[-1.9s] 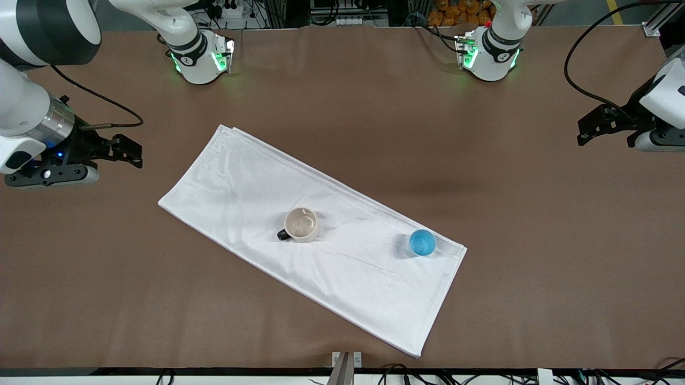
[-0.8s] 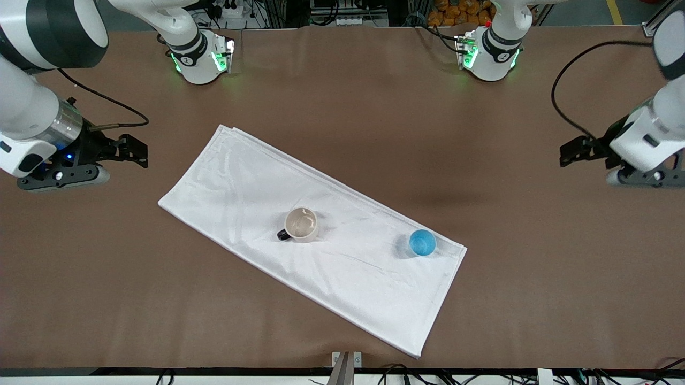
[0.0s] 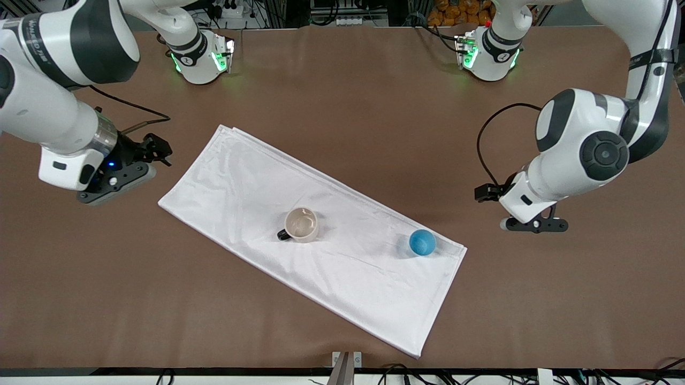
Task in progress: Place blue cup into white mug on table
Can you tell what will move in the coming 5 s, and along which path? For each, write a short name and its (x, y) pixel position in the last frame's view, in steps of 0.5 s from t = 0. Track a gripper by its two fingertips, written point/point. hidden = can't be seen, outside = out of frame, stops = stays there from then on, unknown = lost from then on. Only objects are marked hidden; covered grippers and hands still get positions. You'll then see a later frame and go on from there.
white mug with black handle: (301, 225) (301, 225) (301, 225) (301, 225) (301, 225) (301, 225) (301, 225) (301, 225) (301, 226) (304, 225) (320, 211)
blue cup: (422, 243) (422, 243) (422, 243) (422, 243) (419, 244) (424, 249) (447, 254) (475, 248) (492, 237) (494, 227) (495, 220)
robot's left gripper: (481, 200)/(515, 201) (463, 208)/(495, 209) (439, 227)/(469, 224) (430, 246)/(459, 242) (418, 249)/(436, 245) (430, 250)/(431, 249) (459, 258)/(460, 258) (490, 249)/(491, 249) (506, 237)/(507, 237) (507, 229)/(509, 229) (507, 221)/(509, 221)
robot's right gripper: (130, 182)/(167, 163) (158, 204)/(183, 174) (209, 219)/(219, 185) (238, 236)/(240, 203) (263, 244)/(262, 214) (279, 246)/(276, 218) (280, 247)/(276, 224) (281, 246)/(278, 227) (282, 241)/(280, 234) (282, 241)/(281, 236) (294, 219)/(295, 213)

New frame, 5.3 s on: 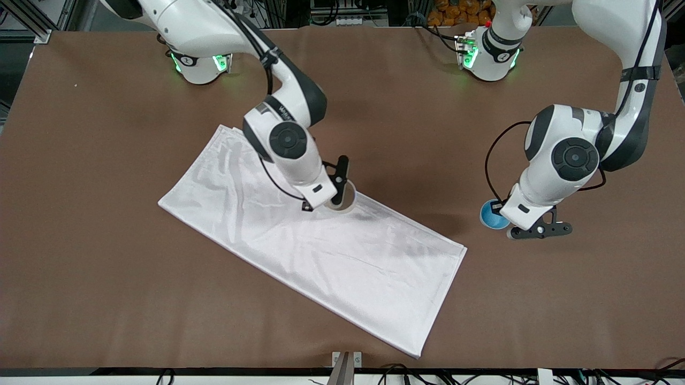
white mug with black handle: (340, 196) (369, 170) (379, 162) stops
blue cup: (495, 215) (500, 204) (499, 197) (496, 193) (486, 189) (464, 183) (434, 172) (404, 157) (387, 144) (382, 147) (380, 154)
robot's left gripper: (507, 215)/(509, 215) (510, 206)/(511, 206) (514, 198)/(515, 198) (511, 195)/(512, 195) (497, 190)/(498, 190) (481, 186)/(482, 185) (446, 173)/(447, 172) (413, 152)/(414, 152) (398, 140)/(399, 139) (391, 142)/(392, 142) (392, 150)/(394, 150)
robot's right gripper: (316, 199)/(317, 193) (347, 168)/(349, 162) (357, 160)/(359, 155) (356, 165)/(361, 154) (353, 166)/(365, 143) (333, 161)/(348, 136) (272, 171)/(298, 145) (193, 178)/(230, 154) (111, 176)/(155, 159) (84, 179)/(130, 164) (36, 169)/(87, 161)

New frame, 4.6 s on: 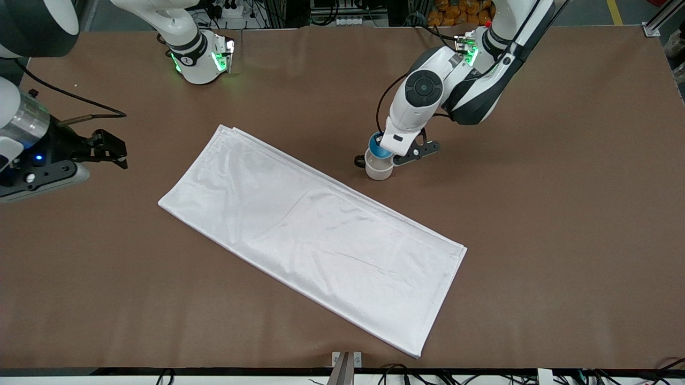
robot's left gripper: (391, 143)/(392, 143) (392, 153)/(397, 151) (387, 165)/(411, 157) (419, 184)/(449, 175) (454, 192)/(487, 187) (549, 165)/(588, 166) (567, 136)/(612, 137) (554, 156)/(596, 157) (556, 162)/(598, 164) stops
robot's right gripper: (77, 179)/(124, 165) (34, 165)/(84, 159) (41, 156)/(90, 154) (53, 156)/(99, 154) (56, 152)/(101, 150) (58, 154)/(104, 152) (60, 153)/(106, 150) (73, 153)/(117, 149) stops

